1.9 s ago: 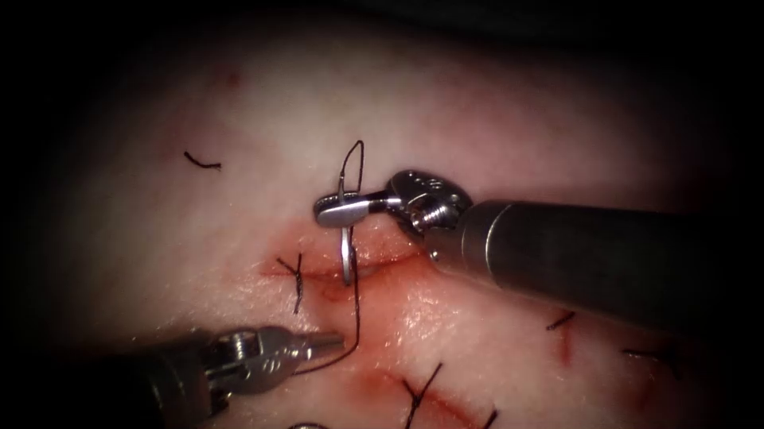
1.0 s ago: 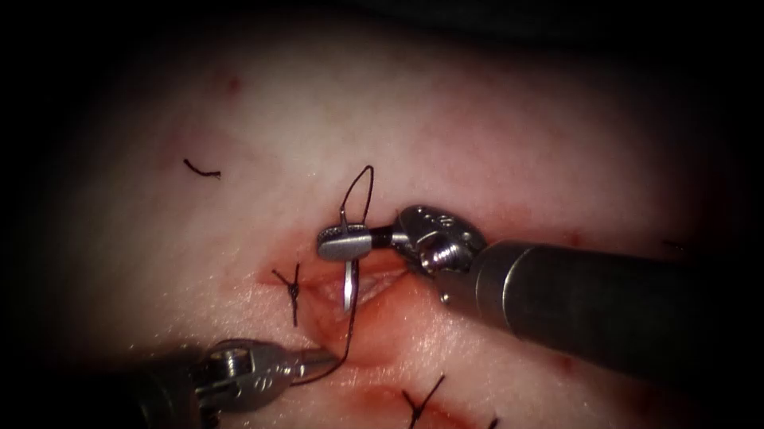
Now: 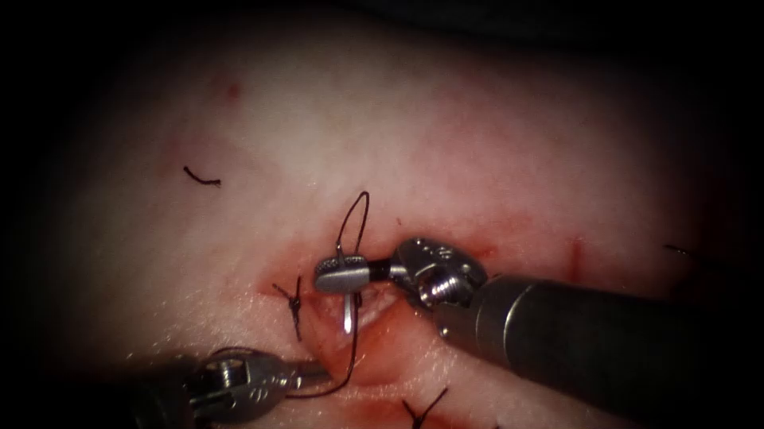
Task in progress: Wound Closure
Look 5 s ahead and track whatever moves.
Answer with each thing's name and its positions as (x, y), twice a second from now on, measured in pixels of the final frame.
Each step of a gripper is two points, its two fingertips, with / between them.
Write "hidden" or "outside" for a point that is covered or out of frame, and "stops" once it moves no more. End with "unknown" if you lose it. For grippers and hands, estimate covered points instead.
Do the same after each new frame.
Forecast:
curved metal suture needle: (346, 303) (342, 353) (345, 337) (358, 295) (374, 270) (376, 260) stops
black suture thread: (353, 338) (336, 354) (319, 345) (308, 332) (308, 323) (308, 322) (308, 322) (308, 322) (308, 322) (308, 322) (298, 316)
left gripper: (328, 369)/(330, 378) (327, 357)/(328, 367) (326, 342)/(327, 351) (332, 297)/(333, 308) (341, 298)/(341, 308) (338, 286)/(338, 297) (324, 276)/(323, 287) (304, 269)/(303, 280) (308, 276)/(304, 354) (296, 272)/(313, 384) (310, 298)/(314, 337)
right gripper: (315, 269)/(315, 282) (310, 316)/(309, 335) (316, 294)/(313, 326) (354, 246)/(362, 273) (388, 208)/(402, 231) (425, 256)/(441, 282) (431, 265)/(451, 300) (464, 147)/(456, 204) (513, 157)/(506, 217) (480, 205)/(473, 262) (468, 215)/(460, 274)

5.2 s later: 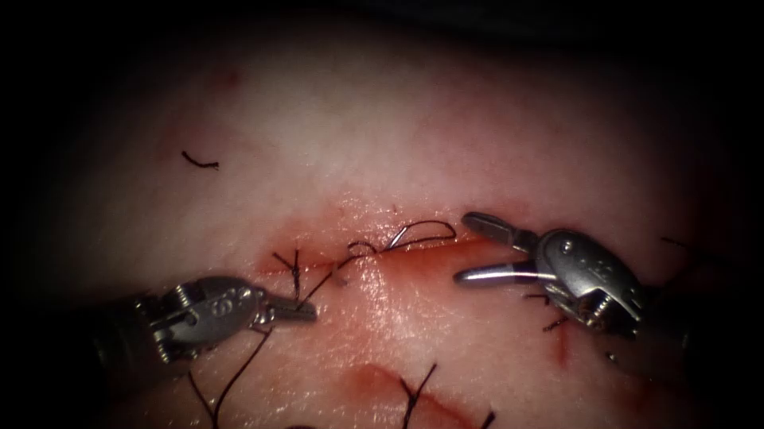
curved metal suture needle: (376, 259) (366, 255) (357, 252) (351, 250) (351, 250) (351, 250) (351, 250) (351, 250) (351, 250) (342, 265) (328, 316)
black suture thread: (294, 313) (298, 317) (302, 320) (302, 321) (296, 320) (292, 319) (292, 319) (297, 321) (305, 324) (300, 332) (295, 350)
left gripper: (315, 309)/(315, 318) (311, 318)/(319, 361) (306, 328)/(322, 403) (275, 329)/(292, 408) (205, 318)/(212, 356) (206, 295)/(207, 308) (298, 270)/(299, 292) (345, 269)/(345, 313) (366, 271)/(365, 316) (370, 280)/(369, 313) (358, 328)/(357, 345)
right gripper: (463, 219)/(455, 279) (457, 225)/(448, 285) (451, 231)/(442, 292) (445, 236)/(435, 297) (438, 240)/(427, 301) (431, 249)/(420, 311) (425, 261)/(415, 322) (425, 267)/(414, 327) (430, 273)/(419, 334) (431, 278)/(421, 338) (430, 281)/(420, 342)

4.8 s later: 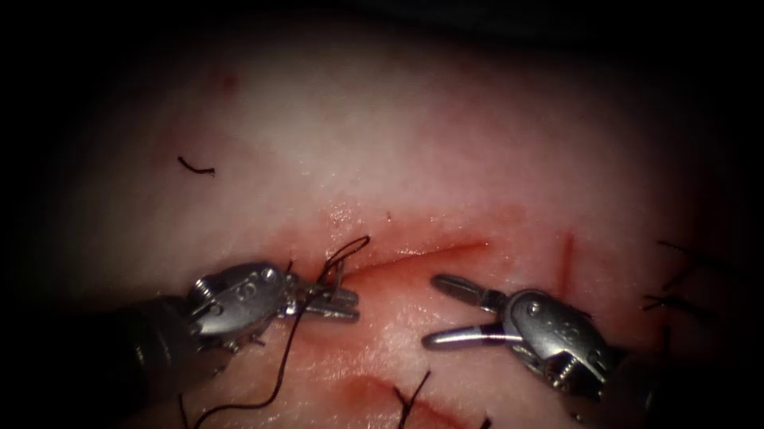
curved metal suture needle: (326, 288) (332, 371) (276, 377) (218, 292) (206, 238) (193, 232) (197, 240) (197, 245) (201, 257) (206, 287) (221, 356)
black suture thread: (288, 346) (310, 359) (279, 354) (229, 323) (208, 298) (196, 292) (201, 292) (201, 294) (204, 300) (212, 317) (257, 353)
left gripper: (357, 297)/(357, 317) (360, 390)/(358, 401) (304, 401)/(303, 412) (223, 317)/(227, 342) (176, 255)/(183, 281) (158, 252)/(167, 277) (169, 261)/(178, 285) (172, 269)/(182, 293) (173, 282)/(184, 306) (179, 309)/(190, 334) (195, 376)/(204, 394)
right gripper: (432, 281)/(423, 342) (425, 279)/(416, 341) (415, 278)/(407, 339) (402, 273)/(392, 334) (377, 256)/(364, 313) (344, 233)/(325, 278) (327, 259)/(316, 286) (335, 262)/(321, 296) (335, 249)/(318, 307) (328, 279)/(325, 288) outside

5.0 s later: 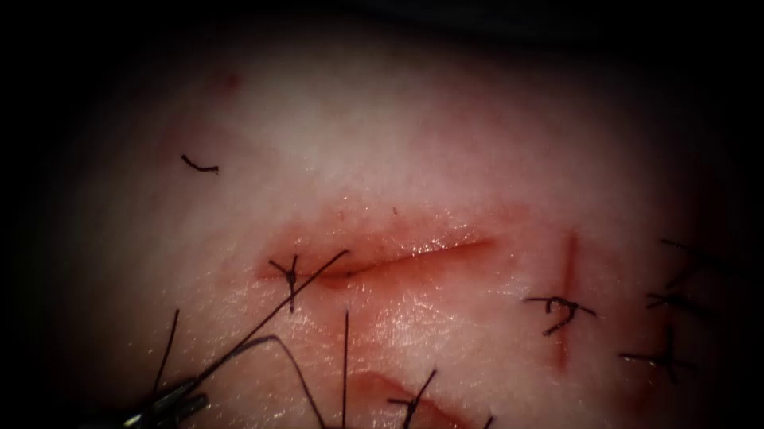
curved metal suture needle: (222, 361) (211, 279) (172, 175) (174, 177) (184, 192) (206, 226) (203, 248) (164, 250) (143, 259) (131, 254) (106, 185)
black suture thread: (258, 355) (238, 327) (215, 266) (216, 269) (222, 282) (236, 310) (239, 326) (224, 324) (214, 328) (206, 328) (194, 299)
left gripper: (196, 381)/(205, 399) (180, 294)/(189, 313) (143, 186)/(153, 205) (144, 189)/(154, 209) (153, 205)/(162, 225) (173, 240)/(181, 259) (169, 259)/(175, 278) (130, 255)/(134, 274) (106, 261)/(108, 278) (91, 259)/(93, 274) (70, 200)/(76, 217)
right gripper: outside (334, 377)/(325, 427) (376, 275)/(374, 346) (350, 290)/(347, 323) (334, 299)/(331, 310) outside outside (444, 257)/(445, 335) (432, 265)/(434, 342) (408, 274)/(409, 349) (365, 274)/(367, 342)

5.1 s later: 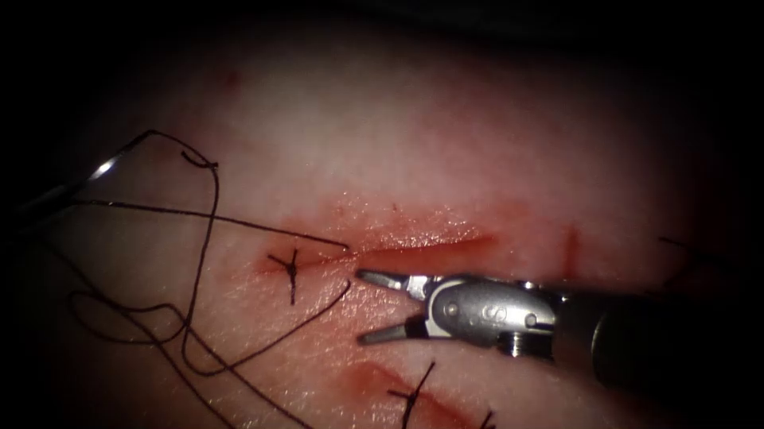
curved metal suture needle: (101, 172) (110, 174) (128, 166) (112, 164) (95, 162) (88, 158) (95, 156) (101, 156) stops
left gripper: (66, 188)/(73, 205) (76, 192)/(85, 209) (97, 182)/(105, 200) (80, 179)/(88, 197) (62, 176)/(70, 193) (56, 171)/(64, 188) (62, 169)/(70, 185) (70, 168)/(78, 185) stops
right gripper: (357, 274)/(358, 341) (333, 279)/(332, 290) outside (362, 386)/(364, 427) (353, 352)/(354, 384) (337, 294)/(338, 308) (346, 292)/(345, 303) outside (372, 366)/(382, 404) (344, 285)/(357, 340) (346, 292)/(346, 304)

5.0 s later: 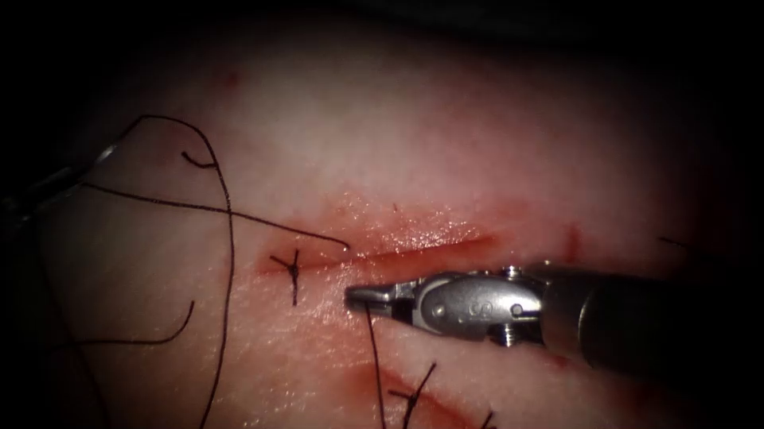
black suture thread: (193, 304) (196, 299) (210, 286) (231, 281) (252, 276) (252, 276) (252, 276) (247, 282) (242, 265) (247, 257) (247, 257)
right gripper: (346, 292)/(346, 304) outside (412, 427)/(426, 427) (531, 378)/(542, 416) (651, 328)/(658, 403) (462, 243)/(469, 314) (353, 260)/(363, 323) (347, 281)/(350, 293) outside outside (402, 286)/(421, 355)

